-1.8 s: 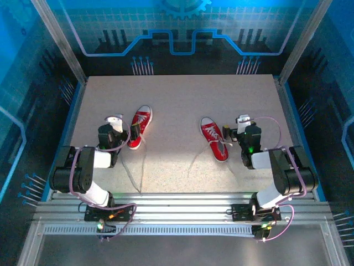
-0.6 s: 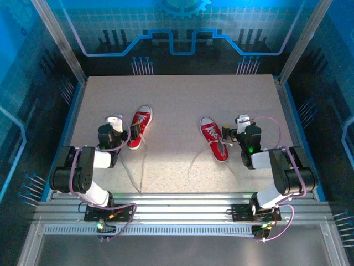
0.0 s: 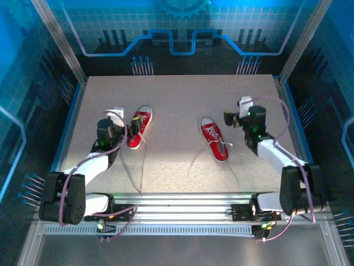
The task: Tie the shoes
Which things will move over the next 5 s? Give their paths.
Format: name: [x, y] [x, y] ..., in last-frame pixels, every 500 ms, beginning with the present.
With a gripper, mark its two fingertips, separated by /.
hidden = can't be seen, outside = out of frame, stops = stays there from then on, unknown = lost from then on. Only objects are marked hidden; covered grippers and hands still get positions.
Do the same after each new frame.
red canvas sneaker: [214, 139] [214, 139] [210, 140] [205, 141] [188, 144] stops
white shoelace: [213, 149] [213, 149] [207, 147] [201, 146] [191, 150] [190, 148] [189, 147] [189, 147] [189, 146] [190, 144] [192, 140]
robot's left gripper: [122, 116]/[138, 118] [183, 139]/[194, 148] [183, 152]/[193, 160] [169, 145]/[169, 145] [169, 145]/[169, 146] [171, 148]/[172, 148] [165, 142]/[165, 142] [161, 134]/[161, 134] [161, 136]/[161, 136] [160, 135]/[160, 135] [169, 121]/[169, 121]
robot's right gripper: [228, 112]/[245, 109] [221, 140]/[234, 138] [219, 154]/[230, 153] [208, 157]/[209, 157] [192, 151]/[201, 150] [203, 160]/[212, 158] [202, 160]/[203, 160] [207, 160]/[210, 160] [202, 168]/[211, 165] [211, 166]/[211, 166] [222, 149]/[222, 149]

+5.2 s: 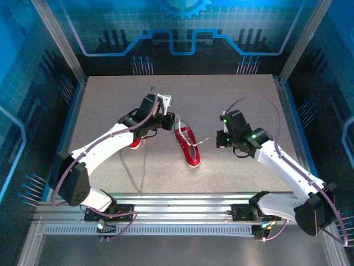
white shoelace: [192, 138] [195, 137] [195, 135] [186, 132] [182, 136] [181, 137] [181, 137] [181, 136] [181, 135] [183, 136] [184, 137]
robot's left gripper: [173, 118]/[174, 118] [188, 115]/[188, 116] [183, 112]/[193, 115] [158, 115]/[169, 117] [144, 134]/[155, 134] [163, 127]/[171, 129] [172, 126]/[178, 129] [177, 127]/[178, 128] [176, 125]/[176, 125] [179, 140]/[179, 140] [178, 144]/[178, 144]
robot's right gripper: [221, 137]/[221, 137] [217, 139]/[218, 139] [218, 130]/[218, 130] [183, 115]/[183, 115] [169, 127]/[174, 122] [189, 138]/[194, 135] [189, 138]/[192, 136] [191, 139]/[192, 139] [194, 139]/[195, 138] [192, 142]/[192, 142] [191, 141]/[191, 141]

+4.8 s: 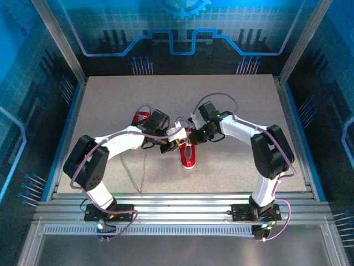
robot's left gripper: [178, 146]/[178, 146] [179, 143]/[179, 143] [179, 145]/[179, 145] [182, 145]/[182, 145] [184, 144]/[185, 144] stops
robot's right gripper: [191, 142]/[191, 142] [190, 141]/[190, 141] [190, 142]/[190, 142] [191, 142]/[194, 142] [195, 134]/[200, 134] [189, 138]/[193, 138] [189, 140]/[194, 141] [189, 140]/[193, 141] [192, 140]/[197, 142] [190, 140]/[194, 143] [190, 142]/[192, 143]

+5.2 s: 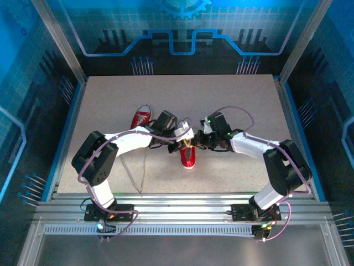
white shoelace: [186, 137] [187, 137] [187, 136] [187, 135] [186, 135] [185, 135] [184, 133] [182, 132] [181, 134] [186, 133] [187, 134]
robot's left gripper: [186, 145]/[186, 146] [185, 140]/[187, 145] [182, 127]/[186, 137] [191, 132]/[191, 132] [182, 131]/[182, 131] [180, 132]/[180, 132] [176, 127]/[176, 127] [167, 125]/[167, 125] [158, 126]/[158, 126] [196, 150]/[196, 150] [210, 154]/[210, 154]
robot's right gripper: [191, 143]/[191, 143] [196, 139]/[196, 139] [196, 128]/[196, 128] [192, 125]/[195, 126] [200, 130]/[207, 133] [192, 134]/[198, 138] [197, 134]/[197, 134] [205, 129]/[205, 130] [200, 127]/[200, 127] [176, 114]/[176, 114] [167, 116]/[167, 116]

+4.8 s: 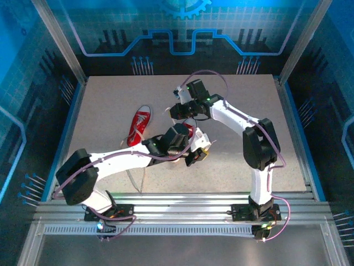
white shoelace: [187, 134] [186, 134] [185, 133] [175, 135] [173, 137] [173, 137] [177, 138] [182, 139] [185, 138] stops
robot's left gripper: [207, 154]/[207, 154] [211, 155]/[211, 155] [182, 138]/[182, 138] [135, 122]/[135, 122] [120, 128]/[120, 128] [118, 131]/[119, 131] [121, 132]/[130, 129] [158, 145]/[161, 146] [171, 148]/[178, 151] [162, 139]/[167, 150] [168, 142]/[170, 153]
robot's right gripper: [170, 115]/[170, 115] [165, 116]/[166, 116] [184, 124]/[184, 124] [208, 137]/[208, 137] [211, 141]/[211, 141] [216, 138]/[216, 138] [216, 135]/[216, 135] [200, 137]/[200, 137] [200, 133]/[200, 133] [208, 130]/[208, 130] [212, 129]/[213, 129]

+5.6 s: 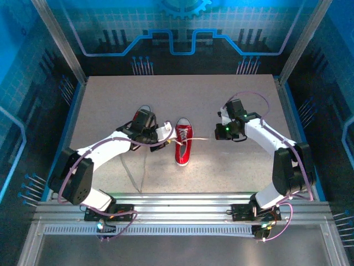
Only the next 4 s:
white shoelace: [186, 139] [186, 136] [186, 135] [183, 137] [180, 138] [176, 137] stops
robot's left gripper: [169, 141]/[169, 141] [178, 133]/[178, 133] [182, 133]/[182, 133] [180, 138]/[180, 138] [181, 133]/[182, 133] [183, 131]/[183, 131] [183, 129]/[184, 129] [168, 122]/[173, 126] [154, 133]/[160, 137]
robot's right gripper: [217, 136]/[217, 136] [217, 136]/[217, 136] [210, 121]/[211, 121] [170, 124]/[176, 122] [190, 132]/[198, 128] [179, 138]/[187, 129] [180, 133]/[180, 133] [181, 133]/[181, 133] [183, 134]/[183, 133]

